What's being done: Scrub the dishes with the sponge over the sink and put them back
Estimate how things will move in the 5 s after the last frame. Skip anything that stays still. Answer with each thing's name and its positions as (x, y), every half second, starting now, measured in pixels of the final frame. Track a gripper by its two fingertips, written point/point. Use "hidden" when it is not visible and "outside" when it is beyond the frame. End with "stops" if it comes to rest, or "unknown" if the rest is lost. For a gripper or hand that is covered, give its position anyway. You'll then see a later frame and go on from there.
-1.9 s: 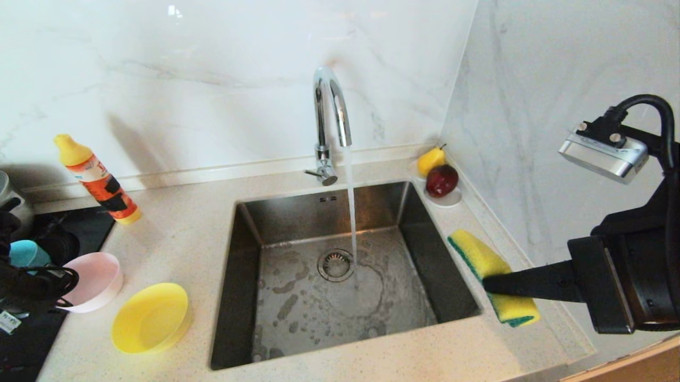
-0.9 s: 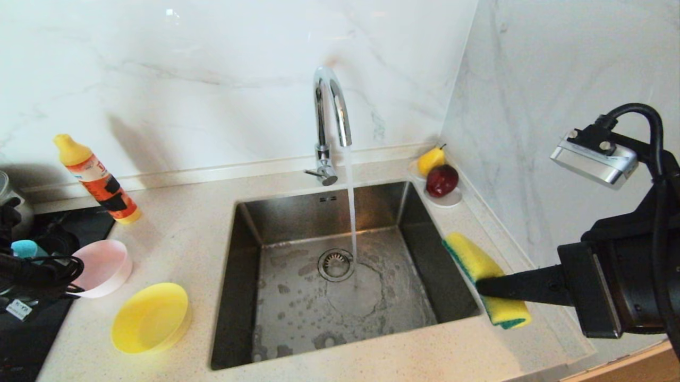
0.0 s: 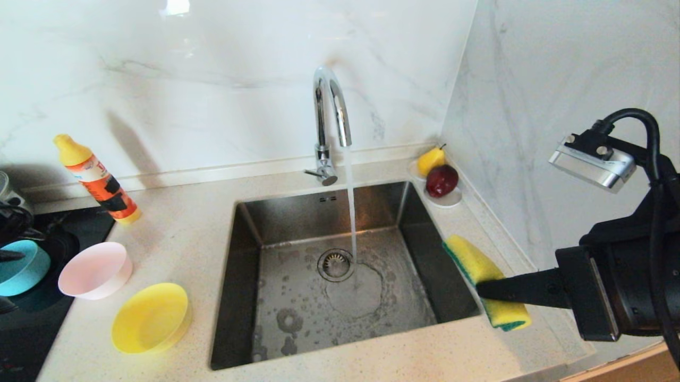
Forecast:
yellow bowl: (151, 318) (151, 318) (151, 318) (151, 318) (151, 318) (151, 318) (139, 332) (130, 337) (131, 327) (126, 326) (124, 327)
robot's left gripper: (23, 254)/(38, 239) (58, 280)/(59, 279) (53, 347)/(101, 326) (58, 368)/(121, 338) (72, 375)/(136, 340) (77, 380)/(142, 345) (91, 377)/(136, 352) (104, 367)/(122, 357) (98, 350)/(103, 348) (84, 342)/(85, 341) (72, 358)/(103, 341)

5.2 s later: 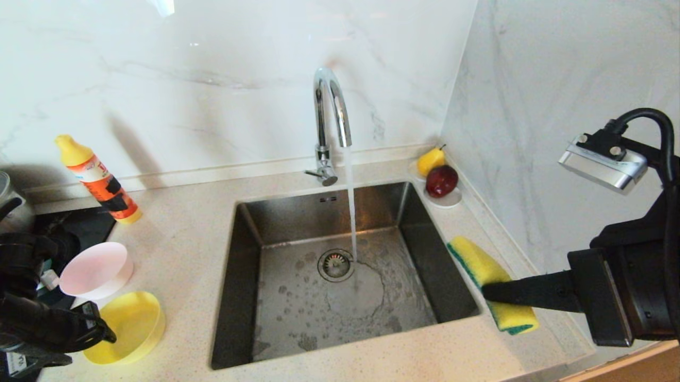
yellow bowl: (124, 328) (124, 328) (127, 326) (130, 325) (165, 301) (208, 271) (251, 241) (292, 242) (333, 244) (347, 242) (346, 248)
yellow and green sponge: (493, 286) (494, 288) (495, 288) (495, 289) (495, 289) (495, 290) (495, 291) (501, 291) (507, 291) (512, 295) (514, 296)
robot's left gripper: (69, 362)/(112, 338) (84, 369)/(135, 331) (81, 375)/(134, 333) (104, 360)/(114, 352) (105, 349)/(106, 349) (136, 303)/(137, 303) (226, 259)/(226, 259) (294, 259)/(294, 258) (319, 259)/(320, 259) (325, 257)/(326, 256) (324, 263)/(324, 262)
robot's right gripper: (484, 300)/(485, 300) (485, 301)/(486, 301) (485, 302)/(486, 302) (485, 303)/(486, 303) (487, 303)/(488, 303) (489, 303)/(490, 303) (486, 306)/(487, 305) (486, 305)/(487, 305) (496, 306)/(497, 306) (502, 309)/(503, 309) (506, 312)/(507, 311)

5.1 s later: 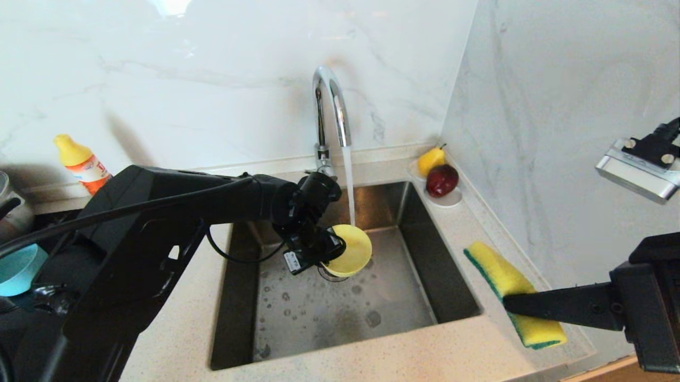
yellow bowl: (345, 250) (346, 250) (346, 250) (325, 235) (291, 197) (265, 132) (255, 77) (239, 48) (241, 89) (262, 184) (295, 210)
yellow and green sponge: (514, 296) (513, 297) (512, 298) (512, 294) (513, 291) (511, 295) (511, 300) (511, 305) (514, 307) (503, 311) (464, 312)
robot's left gripper: (322, 264)/(323, 264) (325, 262)/(325, 262) (326, 263)/(327, 263) (307, 247)/(307, 247) (259, 216)/(260, 215) (236, 142)/(237, 142) (224, 85)/(225, 85) (207, 41)/(208, 41) (215, 95)/(216, 95) (234, 205)/(235, 205) (272, 206)/(273, 206)
robot's right gripper: (505, 312)/(505, 311) (503, 308)/(504, 308) (502, 313)/(503, 312) (502, 310)/(503, 309) (505, 303)/(506, 302) (501, 308)/(502, 308) (501, 314)/(502, 314) (501, 318)/(502, 318) (505, 322)/(506, 321) (501, 344)/(502, 343) (448, 323)/(448, 322)

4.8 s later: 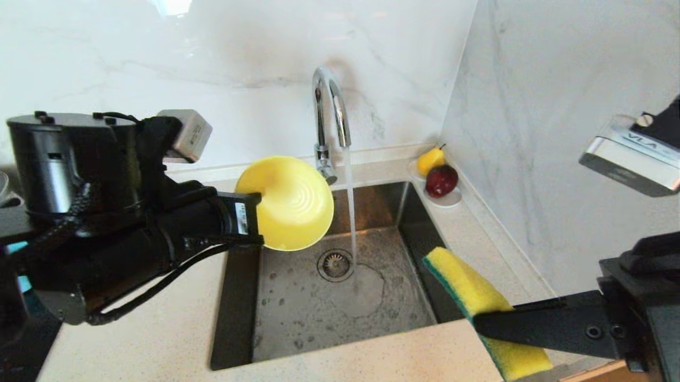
yellow bowl: (284, 204) (313, 219) (332, 226) (335, 224) (339, 229) (340, 234) (341, 238) (341, 233) (341, 226) stops
yellow and green sponge: (487, 315) (430, 307) (384, 302) (361, 291) (356, 259) (348, 236) (348, 222) (368, 231) (368, 241) (349, 257) (334, 259)
robot's left gripper: (254, 196)/(254, 196) (292, 214)/(292, 214) (298, 213)/(299, 213) (301, 214)/(302, 214) (305, 217)/(305, 217) (307, 222)/(308, 222) (306, 226)/(307, 227) (306, 223)/(307, 223) (305, 216)/(306, 216) stops
robot's right gripper: (475, 335)/(475, 334) (405, 315)/(406, 314) (373, 322)/(375, 321) (347, 305)/(349, 305) (346, 272)/(348, 272) (336, 253)/(337, 253) (339, 229)/(340, 229) (363, 241)/(364, 241) (361, 254)/(362, 254) (339, 273)/(341, 272) (323, 274)/(324, 273)

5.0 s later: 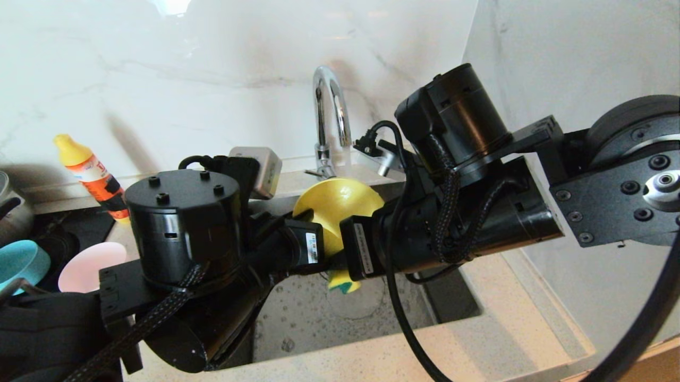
yellow bowl: (340, 223) (340, 218) (340, 217) (340, 224) (340, 223) (340, 223) (339, 219) (330, 223) (312, 257) (317, 246) (331, 233)
yellow and green sponge: (334, 259) (355, 263) (373, 229) (367, 207) (359, 231) (352, 254) (373, 254) (403, 213) (426, 208) (437, 224) (444, 233)
robot's left gripper: (306, 212)/(307, 212) (304, 208)/(305, 208) (304, 208)/(305, 208) (305, 217)/(305, 217) (305, 218)/(306, 218) (305, 212)/(306, 212) (304, 209)/(305, 209) (296, 214)/(297, 214) (282, 256)/(282, 256) (290, 259)/(290, 259) (308, 245)/(309, 244)
robot's right gripper: (323, 274)/(324, 273) (345, 279)/(346, 279) (370, 239)/(371, 240) (362, 207)/(363, 207) (333, 224)/(334, 225) (342, 269)/(343, 269) (367, 268)/(368, 268) (394, 223)/(395, 223) (419, 217)/(420, 217) (429, 236)/(430, 236) (436, 246)/(437, 247)

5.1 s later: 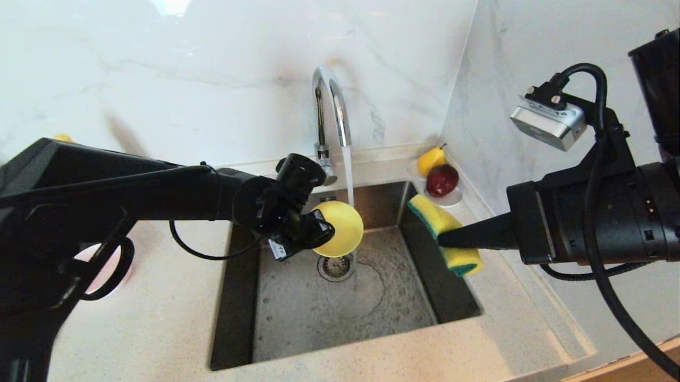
yellow bowl: (335, 229) (342, 227) (344, 233) (345, 241) (344, 248) (348, 240) (348, 241) (330, 252) (271, 229) (241, 164) (215, 93)
yellow and green sponge: (445, 236) (446, 237) (446, 240) (445, 243) (445, 244) (443, 244) (443, 246) (447, 242) (453, 247) (453, 250) (453, 252)
robot's left gripper: (311, 244)/(312, 244) (319, 240)/(320, 240) (323, 252)/(324, 252) (322, 257)/(323, 256) (321, 265)/(321, 264) (325, 255)/(326, 254) (327, 256)/(328, 255) (307, 266)/(307, 266) (237, 243)/(238, 242) (218, 172)/(218, 172) (188, 88)/(189, 88)
robot's right gripper: (437, 248)/(438, 248) (438, 249)/(439, 249) (439, 253)/(440, 253) (438, 255)/(439, 255) (438, 256)/(439, 256) (437, 257)/(438, 257) (436, 258)/(437, 258) (439, 255)/(440, 255) (446, 257)/(447, 257) (445, 266)/(446, 266) (445, 265)/(446, 265)

